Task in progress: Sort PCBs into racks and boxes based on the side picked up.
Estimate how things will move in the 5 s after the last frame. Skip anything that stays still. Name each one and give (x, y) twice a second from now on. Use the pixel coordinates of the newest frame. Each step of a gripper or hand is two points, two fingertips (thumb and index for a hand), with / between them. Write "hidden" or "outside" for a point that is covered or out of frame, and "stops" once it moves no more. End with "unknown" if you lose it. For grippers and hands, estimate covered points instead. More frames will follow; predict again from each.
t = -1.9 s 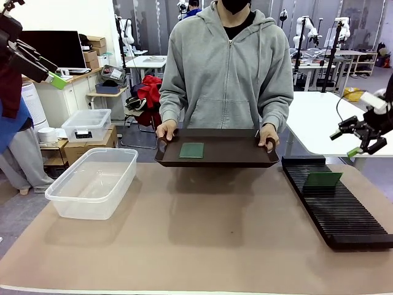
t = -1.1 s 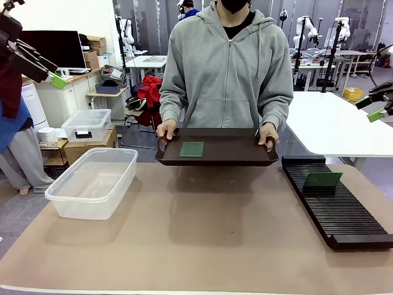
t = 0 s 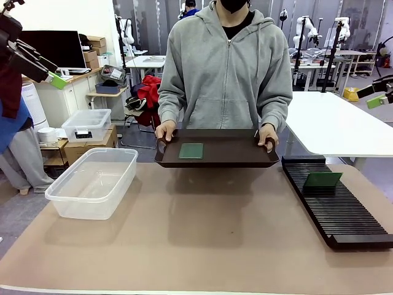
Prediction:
green circuit board: (191, 151) (192, 150) (192, 150) (192, 150) (192, 150) (191, 150) (189, 148) (190, 144) (181, 112) (162, 104) (156, 103)
dark brown tray: (217, 149) (217, 148) (218, 148) (218, 148) (217, 148) (217, 148) (214, 146) (215, 146) (219, 142) (216, 139) (217, 137)
hand on the left: (168, 140)/(160, 141) (169, 139)/(161, 141) (170, 139)/(161, 141) (170, 139)/(161, 140) (169, 138)/(161, 140) (175, 138)/(162, 141) (206, 135)/(171, 145) (197, 136)/(172, 144) (187, 109)/(177, 115) (167, 101)/(151, 104) (159, 99)/(142, 102)
hand on the right: (259, 145)/(269, 150) (259, 145)/(269, 150) (260, 146)/(270, 150) (260, 145)/(270, 150) (260, 145)/(270, 150) (259, 145)/(269, 149) (256, 141)/(266, 146) (258, 138)/(268, 144) (262, 136)/(274, 143) (258, 132)/(269, 138) (258, 131)/(270, 137)
robot's right gripper: (358, 95)/(367, 104) (365, 94)/(371, 102) (376, 98)/(380, 104) (387, 100)/(391, 108) outside stops

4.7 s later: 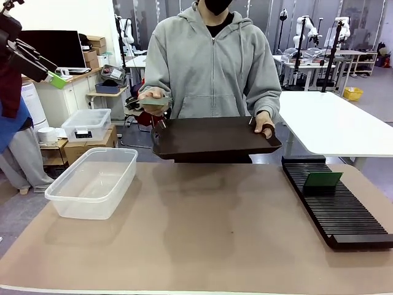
green circuit board: (155, 101) (157, 105) (156, 107) (153, 107) (153, 108) (153, 109) (152, 110) (152, 111) stops
hand on the left: (159, 97)/(140, 100) (159, 100)/(143, 102) (157, 102)/(144, 104) (155, 103)/(142, 104) (154, 103)/(141, 104) (153, 104)/(141, 105) stops
hand on the right: (256, 131)/(268, 136) (260, 131)/(271, 137) (262, 132)/(273, 138) (261, 132)/(272, 138) (261, 132)/(271, 138) (260, 132)/(271, 138) (259, 133)/(270, 139) (260, 135)/(271, 140) (261, 136)/(272, 141) stops
robot's left gripper: (63, 86)/(56, 71) (63, 86)/(56, 71) (63, 86)/(56, 71) (64, 86)/(57, 73) (68, 88)/(57, 90) (89, 89)/(76, 105) (104, 93)/(92, 115) (101, 90)/(89, 111) (116, 93)/(109, 120) (128, 91)/(124, 117) (145, 95)/(142, 121)

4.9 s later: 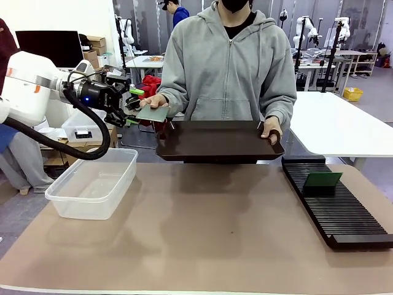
green circuit board: (153, 113) (152, 113) (152, 113) (151, 112) (150, 113) (148, 114) (149, 112) (149, 112) (149, 112) (146, 113) (143, 114)
hand on the left: (153, 107)/(140, 107) (153, 106)/(140, 106) (153, 106)/(141, 105) (153, 104)/(140, 103) (152, 105)/(139, 103) (152, 106)/(139, 103) (154, 108)/(140, 109) (158, 116)/(144, 126) (162, 133)/(153, 137) (167, 137)/(158, 140) (172, 137)/(163, 141)
robot's left gripper: (143, 96)/(140, 121) (153, 103)/(152, 112) (153, 109)/(153, 109) (152, 110)/(152, 111) (151, 110)/(151, 110) (149, 114)/(149, 115) (150, 112)/(150, 113) (150, 112)/(150, 113) (150, 112)/(150, 113) (149, 111)/(149, 112) (146, 111)/(146, 112)

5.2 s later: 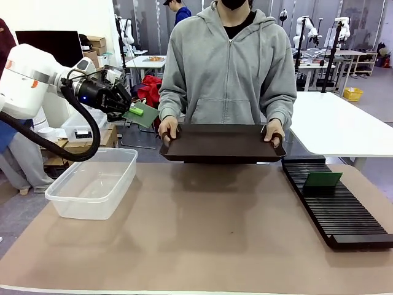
green circuit board: (141, 114) (123, 132) (104, 149) (103, 163) (112, 176) (111, 181) (108, 183) (106, 190) (105, 194) stops
robot's left gripper: (141, 116)/(141, 116) (113, 127)/(112, 127) (95, 148)/(95, 149) (104, 167)/(103, 168) (113, 178)/(113, 179) (113, 185)/(113, 185) (112, 187)/(106, 188) (113, 181)/(100, 184) (113, 171)/(93, 175) (149, 154)/(132, 164) (161, 143)/(148, 160)

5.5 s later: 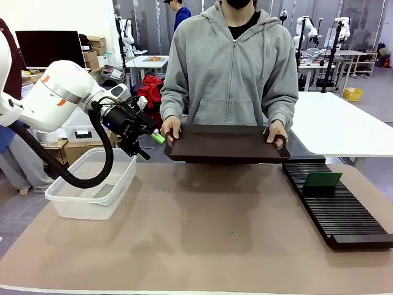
robot's left gripper: (163, 143)/(150, 159) (163, 144)/(150, 159) (159, 144)/(147, 158) (123, 129)/(114, 138) (100, 101)/(91, 106) (98, 97)/(89, 102) (93, 92)/(84, 96) (66, 72)/(63, 69) (56, 59)/(56, 54) stops

